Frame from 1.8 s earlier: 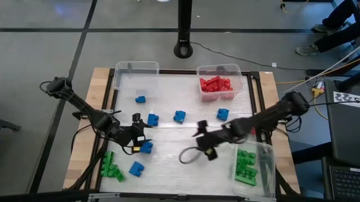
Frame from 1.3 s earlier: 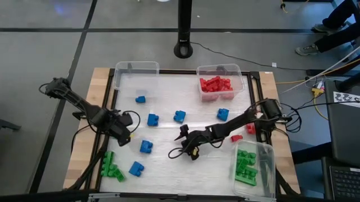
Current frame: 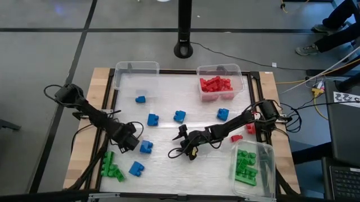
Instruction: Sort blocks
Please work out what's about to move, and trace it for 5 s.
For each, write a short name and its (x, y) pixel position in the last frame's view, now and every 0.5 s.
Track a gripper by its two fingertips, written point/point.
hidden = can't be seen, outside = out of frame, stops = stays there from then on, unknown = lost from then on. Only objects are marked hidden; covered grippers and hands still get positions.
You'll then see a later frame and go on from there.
green block: hidden hidden hidden hidden hidden (148, 134) (152, 131) (155, 129) (155, 128) (158, 127) (191, 142)
robot's left gripper: (119, 132)/(124, 141) (130, 134)/(133, 145) (132, 130)/(135, 140) (132, 131)/(135, 140) (135, 135)/(136, 140) (148, 131)/(150, 137) (154, 127)/(157, 133) (157, 127)/(160, 133) (157, 125)/(160, 131) (155, 123)/(159, 132) (144, 121)/(148, 131)
robot's right gripper: (176, 151)/(173, 141) (176, 151)/(173, 141) (177, 151)/(173, 141) (176, 151)/(173, 142) (176, 150)/(172, 141) (161, 142)/(161, 131) (158, 132)/(160, 122) (158, 127)/(159, 120) (157, 123)/(157, 122) (159, 123)/(159, 123) (184, 135)/(184, 134)

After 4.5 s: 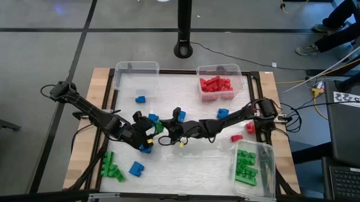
green block: (158, 127) (191, 142) (234, 171) (252, 180) (254, 175) stops
robot's left gripper: (155, 123)/(159, 132) (144, 121)/(148, 131) (144, 122)/(148, 132) (144, 122)/(148, 132) (144, 122)/(148, 132) (144, 126)/(146, 137) (132, 145)/(134, 155) (119, 158)/(122, 168) (116, 163)/(119, 173) (117, 160)/(120, 169) (124, 161)/(124, 162)
robot's right gripper: (159, 123)/(159, 123) (184, 135)/(184, 134) (229, 165)/(229, 164) (250, 174)/(250, 174) (253, 168)/(253, 166) (237, 162)/(237, 149) (197, 151)/(194, 140) (184, 152)/(181, 142) stops

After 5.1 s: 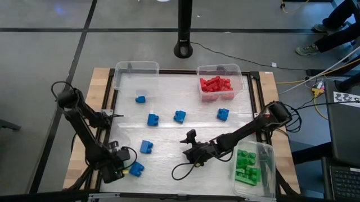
green two-stud block: hidden (139, 159) (155, 151) (159, 151) (163, 150) (177, 152) (223, 162) (246, 173) (244, 177) stops
robot's left gripper: (124, 161)/(124, 162) (142, 153)/(142, 153) (159, 144)/(159, 144) (161, 143)/(161, 144) (162, 139)/(162, 141) (150, 127)/(150, 137) (146, 125)/(147, 133) (147, 122)/(148, 131) (147, 122)/(148, 130) (145, 129)/(146, 138) (125, 144)/(127, 151)
robot's right gripper: (183, 152)/(180, 143) (170, 153)/(168, 145) (159, 158)/(159, 150) (154, 153)/(154, 144) (153, 150)/(153, 145) (171, 155)/(171, 151) (219, 166)/(218, 160) (250, 172)/(251, 165) (250, 173)/(251, 158) (208, 158)/(205, 142) (185, 154)/(180, 141)

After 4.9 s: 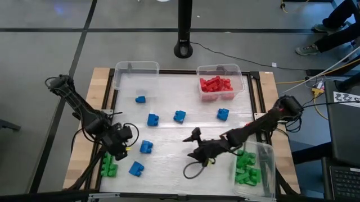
long green block: (107, 164) (107, 164) (107, 164) (107, 164) (110, 163) (115, 157) (132, 148) (151, 147) (157, 147) (157, 146) (167, 148)
small green block: (112, 171) (112, 171) (112, 171) (112, 171) (118, 170) (124, 168) stops
robot's left gripper: (129, 141)/(131, 149) (115, 148)/(120, 154) (109, 149)/(115, 154) (108, 149)/(112, 154) (110, 149)/(111, 150) (113, 142)/(113, 142) (131, 134)/(131, 134) (154, 133)/(154, 133) (160, 132)/(160, 132) (160, 132)/(160, 132) (158, 127)/(158, 132)
robot's right gripper: (188, 155)/(183, 142) (180, 155)/(176, 143) (180, 155)/(175, 143) (179, 155)/(175, 143) (179, 155)/(175, 143) (180, 155)/(176, 142) (179, 153)/(175, 140) (166, 153)/(162, 142) (156, 152)/(153, 143) (154, 148)/(152, 144) (158, 150)/(156, 146)

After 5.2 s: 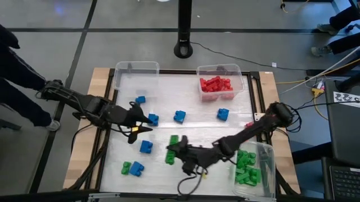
long green block: (172, 149) (215, 148) (241, 159) (244, 167) (248, 172) stops
robot's left gripper: (153, 123)/(153, 129) (151, 124)/(151, 131) (153, 128)/(153, 134) (153, 128)/(154, 134) (149, 132)/(150, 138) (142, 142)/(142, 148) (138, 141)/(139, 152) (123, 154)/(129, 162) (123, 160)/(130, 167) (123, 162)/(131, 169) (123, 164)/(126, 168)
robot's right gripper: (168, 151)/(166, 147) (211, 151)/(210, 143) (241, 163)/(241, 155) (250, 168)/(252, 158) (227, 157)/(228, 144) (200, 153)/(198, 142) (194, 151)/(192, 141) (192, 148)/(190, 139) stops

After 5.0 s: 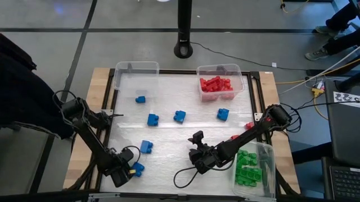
small green block: hidden hidden (137, 148) (149, 139) (155, 136) (157, 135) (158, 134) (160, 133) (167, 134) (193, 147) (215, 156)
robot's left gripper: (123, 164)/(126, 168) (127, 161)/(129, 165) (141, 144)/(143, 149) (154, 137)/(154, 142) (159, 135)/(159, 140) (163, 131)/(163, 136) (164, 128)/(164, 133) (165, 127)/(164, 133) (155, 117)/(154, 126) (152, 116)/(153, 125) (152, 118)/(153, 126)
robot's right gripper: (190, 149)/(188, 140) (189, 150)/(186, 140) (179, 145)/(176, 137) (165, 141)/(162, 134) (164, 140)/(160, 130) (160, 140)/(158, 130) (158, 136)/(157, 127) (158, 136)/(157, 128) (164, 135)/(163, 128) (190, 150)/(188, 139) (224, 167)/(222, 153)

